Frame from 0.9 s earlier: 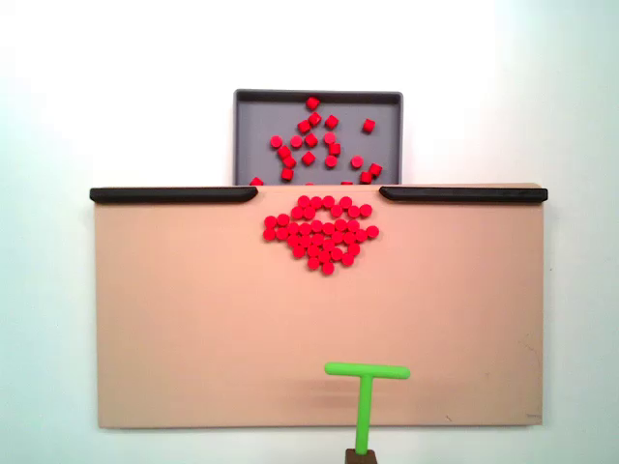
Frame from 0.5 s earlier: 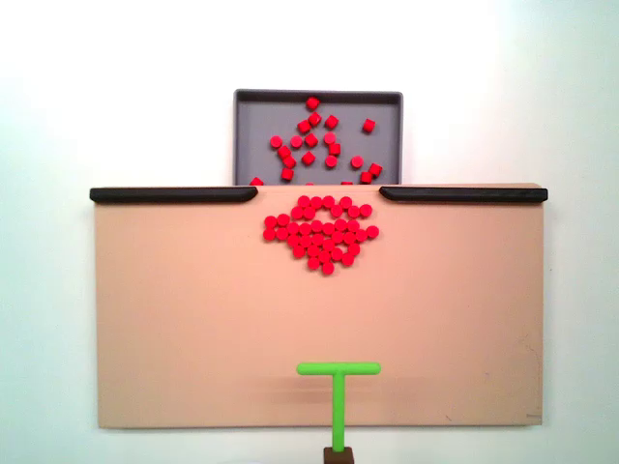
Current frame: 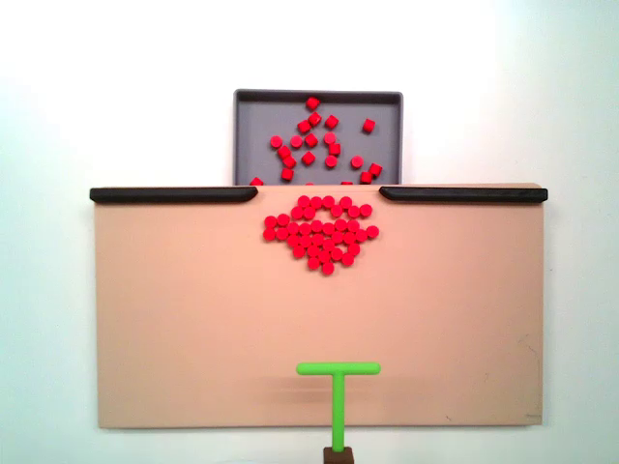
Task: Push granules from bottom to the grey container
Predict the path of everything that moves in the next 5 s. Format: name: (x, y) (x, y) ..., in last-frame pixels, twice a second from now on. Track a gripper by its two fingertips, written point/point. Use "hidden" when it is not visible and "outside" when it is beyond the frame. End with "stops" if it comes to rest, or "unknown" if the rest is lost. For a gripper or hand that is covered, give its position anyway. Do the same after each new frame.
green T-shaped pusher with brown handle: (339, 413) (340, 413) (340, 413) (334, 412) (329, 404) (333, 383) (330, 359) (328, 336) (328, 315) (326, 293) (326, 282)
pile of red granules: (322, 232) (322, 232) (322, 232) (322, 232) (322, 232) (322, 232) (322, 232) (322, 230) (322, 224) (321, 210) (320, 201)
black robot gripper: outside outside outside outside outside (319, 422)/(353, 421) (315, 395)/(348, 394) (312, 369)/(344, 369) (312, 348)/(344, 348) (310, 326)/(343, 326) (310, 315)/(343, 314)

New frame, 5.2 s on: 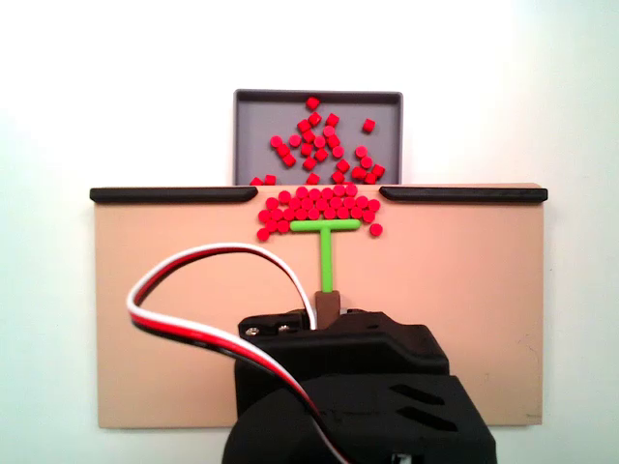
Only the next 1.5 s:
green T-shaped pusher with brown handle: (326, 277) (322, 273) (328, 329) (334, 386)

